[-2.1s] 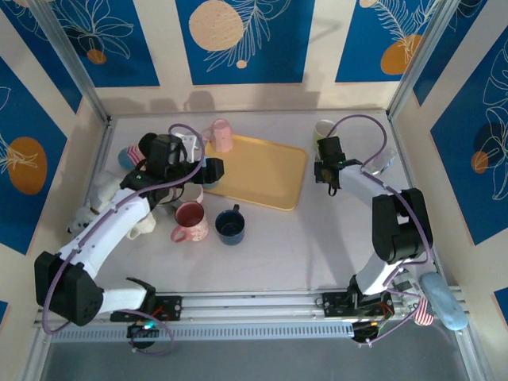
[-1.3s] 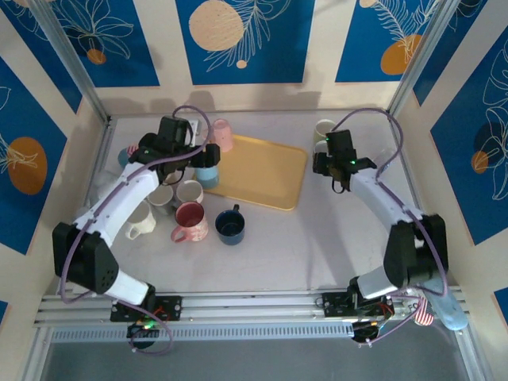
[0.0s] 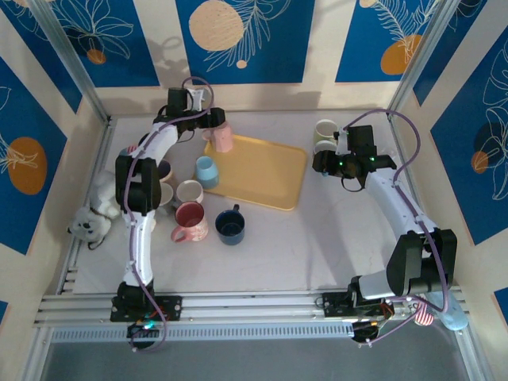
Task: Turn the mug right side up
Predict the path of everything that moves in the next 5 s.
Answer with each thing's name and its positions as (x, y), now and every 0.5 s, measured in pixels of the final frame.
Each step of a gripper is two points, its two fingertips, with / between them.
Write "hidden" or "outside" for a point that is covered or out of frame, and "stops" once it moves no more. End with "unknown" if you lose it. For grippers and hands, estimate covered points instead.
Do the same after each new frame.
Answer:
pink mug: (221, 136) (227, 144) (239, 155) (239, 155) (239, 155) (239, 155) (241, 156) (245, 156) (250, 146) (249, 124) (248, 102)
robot's left gripper: (211, 118)/(226, 116) (220, 131)/(235, 129) (224, 140)/(238, 143) (217, 143)/(224, 153) (221, 149)/(225, 157) (226, 154)/(230, 161) (228, 156)/(230, 161) (235, 158)/(236, 160) (239, 143)/(240, 145) (239, 119)/(241, 121) (241, 108)/(243, 109)
robot's right gripper: (317, 162)/(331, 165) (319, 159)/(333, 163) (319, 160)/(333, 164) (319, 161)/(333, 165) (319, 162)/(333, 166) (319, 161)/(333, 165) (320, 159)/(334, 163) (322, 157)/(336, 161) (322, 156)/(336, 160) (302, 149)/(310, 152) (283, 140)/(285, 143)

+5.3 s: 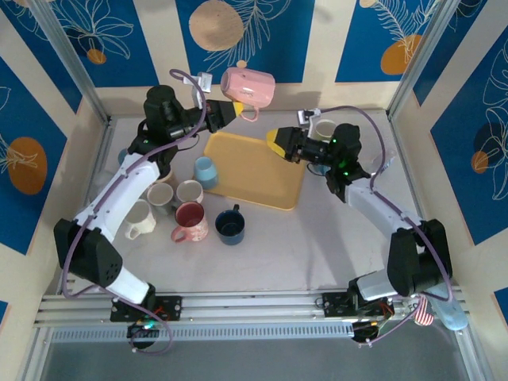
pink mug: (248, 89) (247, 91) (247, 93) (249, 95) (251, 97) (265, 109) (312, 147) (343, 172) stops
robot's left gripper: (241, 106)/(242, 106) (242, 108)/(243, 108) (239, 111)/(241, 111) (239, 113)/(240, 113) (237, 115)/(242, 116) (220, 121)/(232, 129) (210, 147)/(228, 160) (209, 154)/(227, 166) (207, 159)/(227, 171) (202, 161)/(223, 173) (201, 162)/(222, 173)
robot's right gripper: (266, 135)/(267, 140) (254, 125)/(253, 129) (250, 117)/(249, 120) (247, 114)/(246, 116) (247, 116)/(246, 117) (271, 124)/(272, 125) (318, 161)/(321, 162) (349, 190)/(353, 191) (349, 180)/(354, 181) (349, 178)/(353, 179) (348, 183)/(352, 183)

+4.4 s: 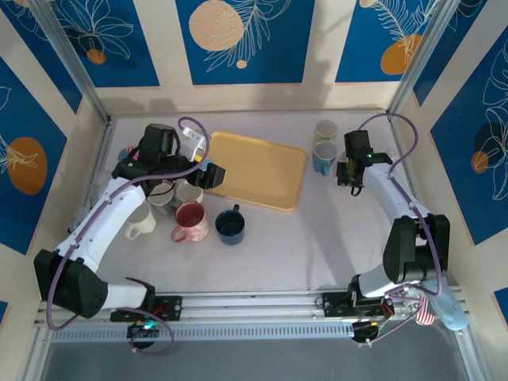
light blue mug: (206, 172) (206, 172) (206, 172) (206, 172) (206, 172) (216, 170) (231, 166) (231, 166) (231, 166) (234, 169) (237, 172)
robot's left gripper: (203, 161)/(224, 172) (201, 162)/(222, 173) (199, 162)/(221, 174) (190, 167)/(214, 174) (186, 168)/(209, 166) (208, 165)/(226, 160) (229, 157)/(246, 155) (206, 131)/(218, 137) (216, 143)/(219, 145) (223, 148)/(225, 149) (221, 166)/(222, 167)
robot's right gripper: (349, 178)/(353, 179) (348, 182)/(352, 182) (343, 184)/(354, 184) (337, 161)/(351, 163) (322, 162)/(336, 165) (322, 161)/(336, 164) (322, 161)/(336, 163) (317, 161)/(330, 163) (301, 160)/(313, 161) stops

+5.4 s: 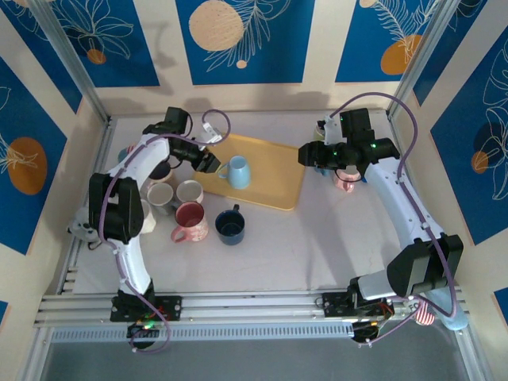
light blue mug: (237, 172) (237, 172) (237, 172) (239, 173) (240, 174) (242, 173) (245, 168) (250, 141) (244, 113) (240, 106) (239, 105)
robot's left gripper: (215, 159)/(221, 166) (218, 157)/(221, 170) (226, 162)/(227, 173) (228, 169)/(229, 177) (229, 174)/(229, 179) (231, 174)/(231, 176) (234, 174)/(234, 176) (238, 150)/(239, 152) (239, 127)/(240, 128) (236, 122)/(237, 123) (237, 123)/(237, 123)
robot's right gripper: (299, 157)/(311, 158) (299, 157)/(311, 158) (298, 158)/(310, 159) (299, 158)/(312, 159) (300, 157)/(313, 159) (302, 157)/(314, 158) (302, 155)/(314, 157) (301, 155)/(311, 157) (286, 155)/(290, 159) (255, 150)/(256, 153) (242, 139)/(242, 143)

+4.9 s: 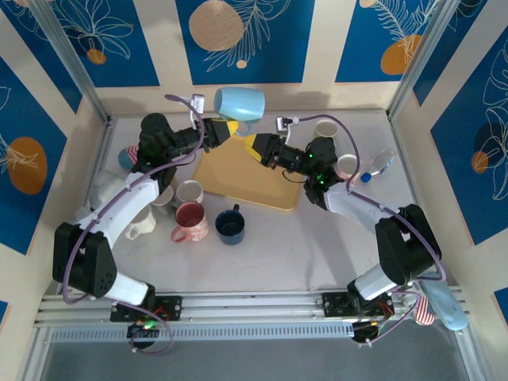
light blue mug: (240, 106) (238, 103) (239, 104) (237, 107) (250, 112) (283, 142) (309, 177) (315, 189) stops
robot's left gripper: (237, 123)/(238, 124) (236, 121)/(237, 121) (237, 122)/(237, 123) (236, 125)/(237, 126) (228, 132)/(238, 142) (215, 151)/(232, 162) (206, 157)/(226, 169) (203, 162)/(224, 172) (203, 164)/(224, 173) (202, 164)/(224, 174) (192, 160)/(217, 169)
robot's right gripper: (244, 139)/(244, 144) (239, 134)/(238, 137) (241, 126)/(239, 129) (240, 126)/(240, 127) (252, 128)/(252, 129) (286, 156)/(288, 156) (319, 195)/(323, 195) (319, 204)/(322, 204) (316, 203)/(319, 202) (312, 204)/(322, 203) (300, 171)/(328, 168)

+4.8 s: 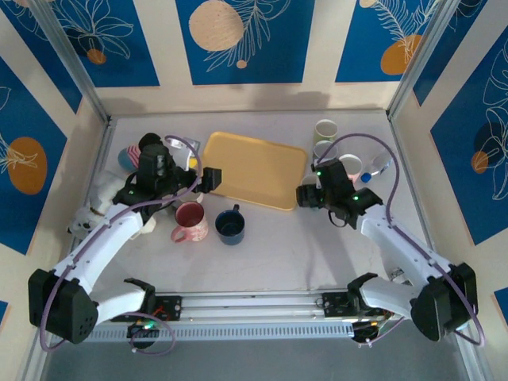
robot's left gripper: (198, 162)/(221, 170) (186, 151)/(212, 160) (173, 147)/(201, 154) (172, 146)/(200, 153) (171, 145)/(200, 152) (169, 146)/(197, 152) (168, 147)/(196, 154) (168, 147)/(196, 154) (168, 147)/(196, 154) (168, 150)/(196, 157) (149, 164)/(178, 168)
robot's right gripper: (303, 193)/(326, 189) (325, 147)/(350, 150) (321, 162)/(345, 162) (321, 171)/(345, 169) (322, 160)/(346, 158) (325, 153)/(350, 152) (325, 158)/(350, 157) (323, 168)/(347, 165) stops

